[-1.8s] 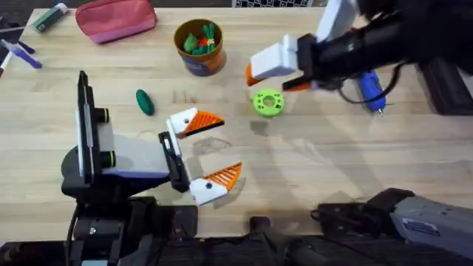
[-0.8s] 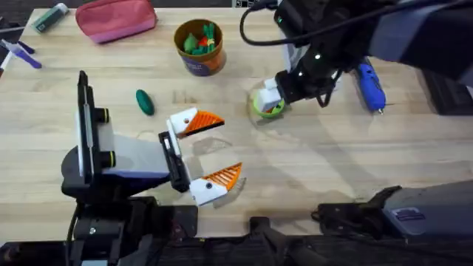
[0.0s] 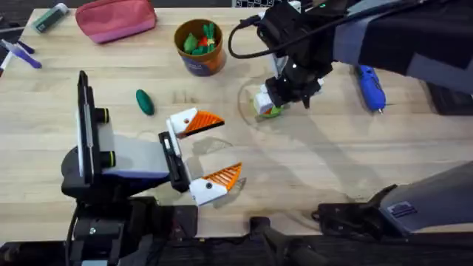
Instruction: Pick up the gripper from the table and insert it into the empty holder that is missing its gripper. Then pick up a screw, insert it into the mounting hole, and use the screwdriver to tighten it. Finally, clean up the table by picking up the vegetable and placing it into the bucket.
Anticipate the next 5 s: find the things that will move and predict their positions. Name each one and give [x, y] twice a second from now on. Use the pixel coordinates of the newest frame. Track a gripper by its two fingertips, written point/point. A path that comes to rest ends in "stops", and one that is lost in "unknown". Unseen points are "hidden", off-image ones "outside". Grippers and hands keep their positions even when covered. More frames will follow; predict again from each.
right gripper: [265, 115]/[293, 107] [269, 115]/[289, 108] [269, 113]/[286, 108] [271, 112]/[283, 108] [273, 111]/[280, 109] [275, 110]/[279, 109] [276, 103]/[280, 102] [283, 85]/[287, 83] [274, 73]/[279, 72] [236, 83]/[240, 81] [208, 106]/[210, 103]

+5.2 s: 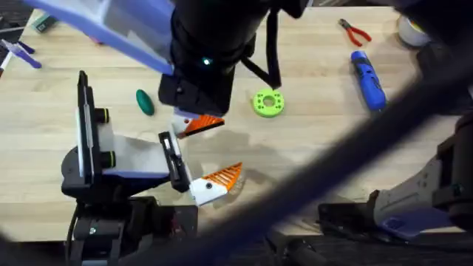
right gripper: [197, 115]/[199, 112] [193, 117]/[195, 114] [190, 118]/[191, 115] [188, 119]/[190, 116] stops

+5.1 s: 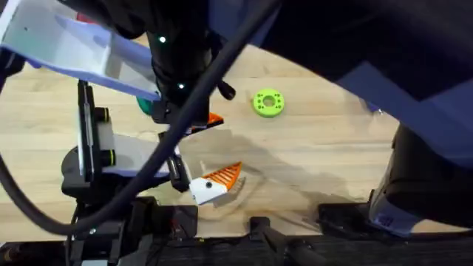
small black screw: hidden hidden hidden hidden hidden hidden hidden [186, 120] [186, 120] [186, 120] [192, 138]
left gripper: [223, 120]/[241, 162] [224, 120]/[241, 162] [224, 120]/[241, 162] [224, 120]/[241, 162] [224, 120]/[241, 162] [224, 120]/[242, 162] [224, 120]/[242, 162] [224, 120]/[242, 162] [224, 120]/[242, 162] [224, 120]/[242, 162] [231, 135]/[235, 145]
right gripper: [186, 122]/[187, 119] [186, 122]/[187, 119] [186, 122]/[187, 119] [186, 136]/[188, 111] [183, 136]/[197, 95] [216, 119]/[243, 87] [273, 98]/[310, 85] [320, 82]/[365, 82] [326, 79]/[373, 80] [333, 77]/[381, 78] [337, 76]/[386, 76]

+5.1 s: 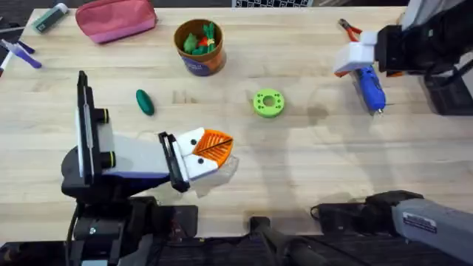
blue electric screwdriver: [369, 81] [369, 81] [369, 81] [369, 81] [369, 81] [368, 81] [366, 81] [358, 66] [353, 31] [358, 6] [301, 17]
right gripper: [338, 76]/[387, 75] [358, 59]/[406, 66] [354, 63]/[398, 65] [350, 67]/[390, 65] [344, 76]/[378, 72] [347, 78]/[375, 74] [353, 76]/[371, 75] [346, 61]/[365, 60] [339, 38]/[359, 39] outside [273, 0]/[282, 0]

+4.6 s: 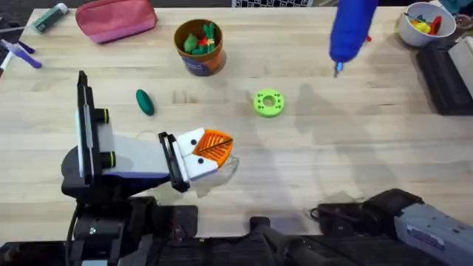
blue electric screwdriver: [358, 3] [287, 21] [197, 31] [184, 43] [170, 54] [156, 63] [142, 66] [142, 74] stops
right gripper: outside [273, 0]/[282, 0] [175, 6]/[182, 0] [166, 35]/[174, 20] [157, 64]/[165, 40] [144, 79]/[153, 50] [131, 83]/[138, 55] [132, 92]/[139, 60] [136, 91]/[142, 59] stops

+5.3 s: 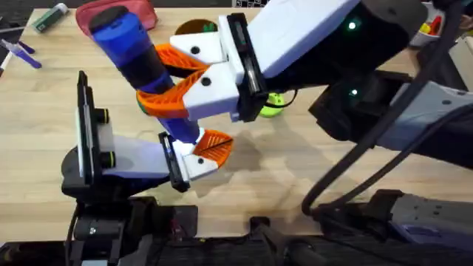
blue electric screwdriver: [146, 75] [145, 74] [145, 74] [143, 75] [143, 82] [142, 86] [172, 76] [224, 60] [276, 45] [307, 54] [325, 79]
right gripper: [137, 92]/[143, 60] [137, 92]/[143, 60] [136, 92]/[142, 59] [134, 92]/[140, 61] [136, 101]/[140, 67] [137, 106]/[138, 71] [162, 90]/[167, 59] [205, 65]/[216, 41] [247, 39]/[264, 22] [279, 49]/[294, 35] [303, 82]/[311, 69]

